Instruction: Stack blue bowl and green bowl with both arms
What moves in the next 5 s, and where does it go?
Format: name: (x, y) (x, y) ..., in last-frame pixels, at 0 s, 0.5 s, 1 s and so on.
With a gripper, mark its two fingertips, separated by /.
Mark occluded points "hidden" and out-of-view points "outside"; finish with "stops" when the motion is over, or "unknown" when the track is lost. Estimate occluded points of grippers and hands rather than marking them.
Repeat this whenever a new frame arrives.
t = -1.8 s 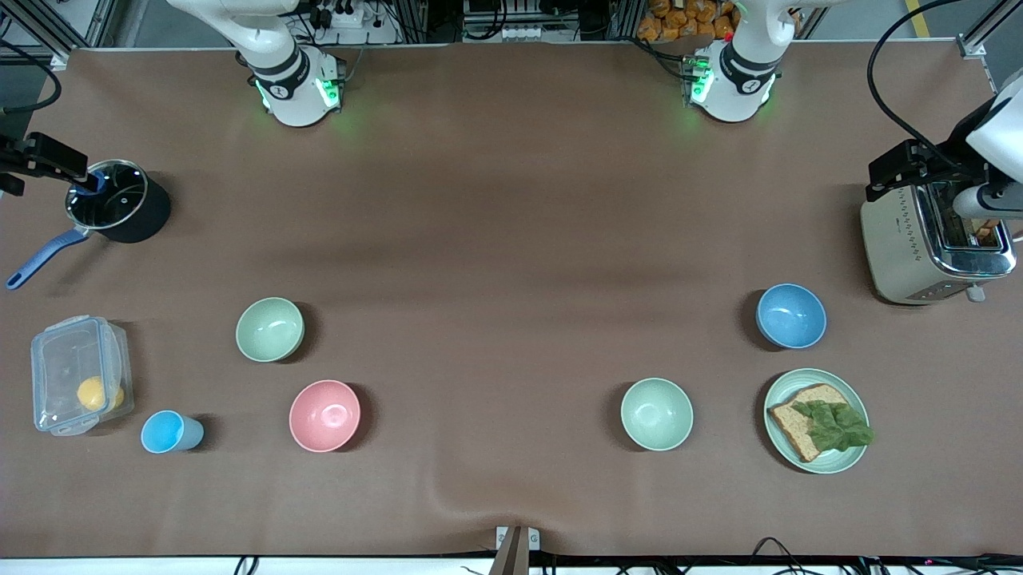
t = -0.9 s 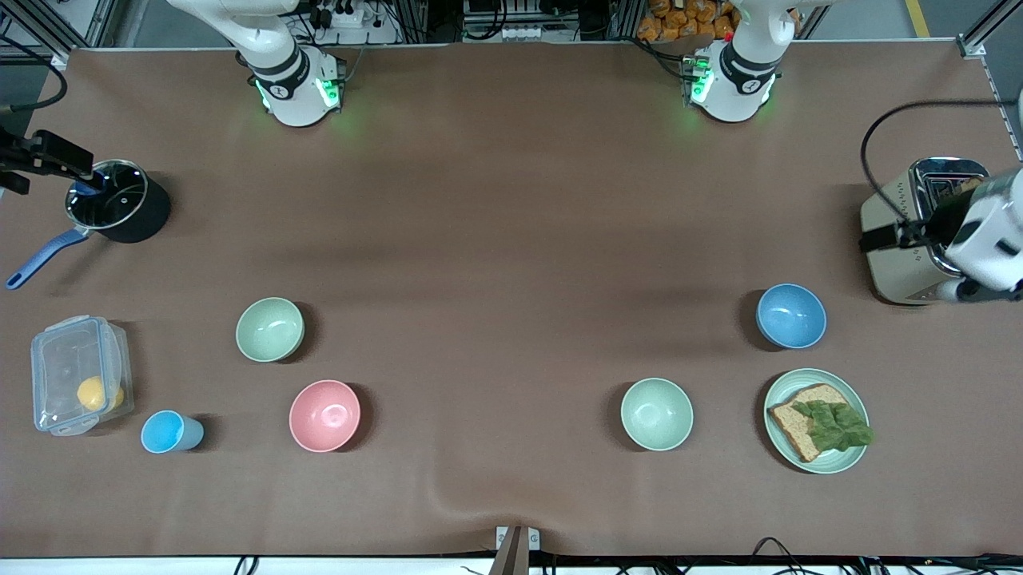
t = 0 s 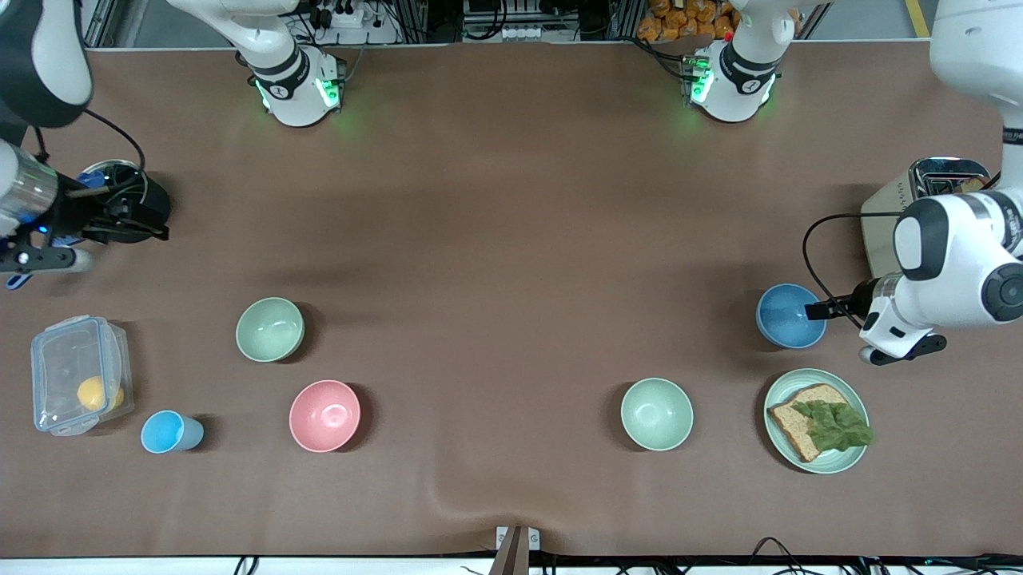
green bowl: (270, 329) (270, 329) (270, 329) (270, 329) (270, 328) (273, 322) (299, 302) (396, 299) (487, 297) (532, 300) (552, 303)
blue bowl: (791, 316) (791, 316) (791, 316) (791, 316) (791, 316) (791, 316) (791, 316) (790, 318) (780, 322) (775, 326) (773, 327)
robot's left gripper: (808, 310)/(851, 299) (803, 314)/(844, 303) (798, 315)/(839, 304) (803, 315)/(846, 305) (806, 313)/(840, 305) (809, 310)/(829, 306) (818, 310)/(820, 309) (818, 310)/(820, 309) (810, 316)/(812, 316) (804, 321)/(806, 321) (803, 322)/(805, 322)
robot's right gripper: (109, 238)/(165, 235) (166, 270)/(213, 267) (200, 296)/(242, 295) (219, 321)/(258, 321) (242, 328)/(262, 327) (250, 327)/(253, 326) (267, 306)/(270, 306) (375, 295)/(379, 295) (459, 292)/(462, 293) (507, 293)/(510, 294) (535, 295)/(537, 296)

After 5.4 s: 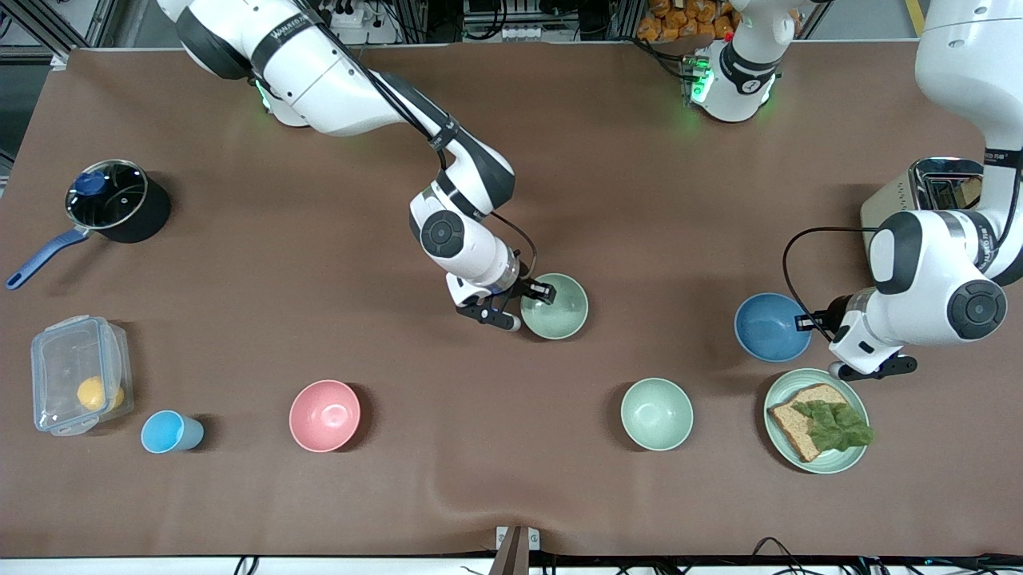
blue bowl: (772, 327) (768, 326) (723, 321) (666, 316) (607, 316) (574, 313) (563, 306) (556, 300) stops
robot's left gripper: (802, 322)/(804, 322) (804, 321)/(806, 320) (753, 312)/(755, 311) (699, 302)/(702, 301) (627, 301)/(630, 300) (594, 298)/(596, 297) (587, 291)/(589, 290) (579, 286)/(581, 286) (579, 284)/(581, 283) (576, 285)/(578, 284) (571, 289)/(582, 283)
robot's right gripper: (527, 294)/(549, 300) (479, 290)/(515, 313) (455, 288)/(476, 326) (457, 294)/(474, 334) (482, 297)/(495, 337) (491, 296)/(503, 335) (492, 302)/(503, 341) (497, 299)/(507, 338) (499, 298)/(509, 337) stops

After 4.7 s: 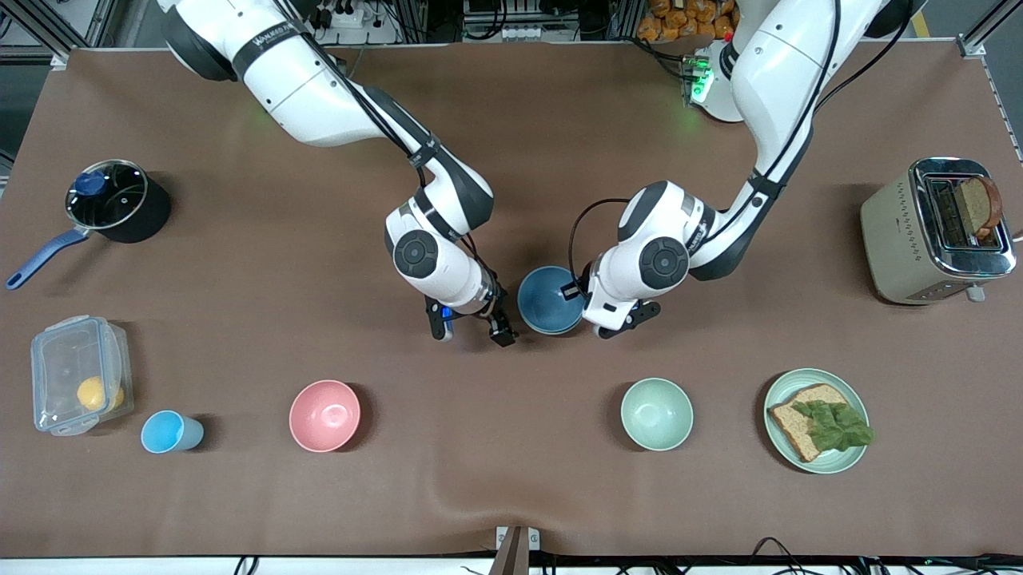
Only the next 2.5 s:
robot's left gripper: (575, 285)/(577, 284) (565, 294)/(586, 284) (595, 316)/(636, 298) (711, 271)/(767, 261) (800, 240)/(865, 233) (828, 238)/(896, 232)
robot's right gripper: (504, 297)/(515, 336) (505, 297)/(516, 335) (499, 302)/(511, 340) (438, 305)/(461, 340) (334, 307)/(371, 332) (230, 281)/(279, 284)

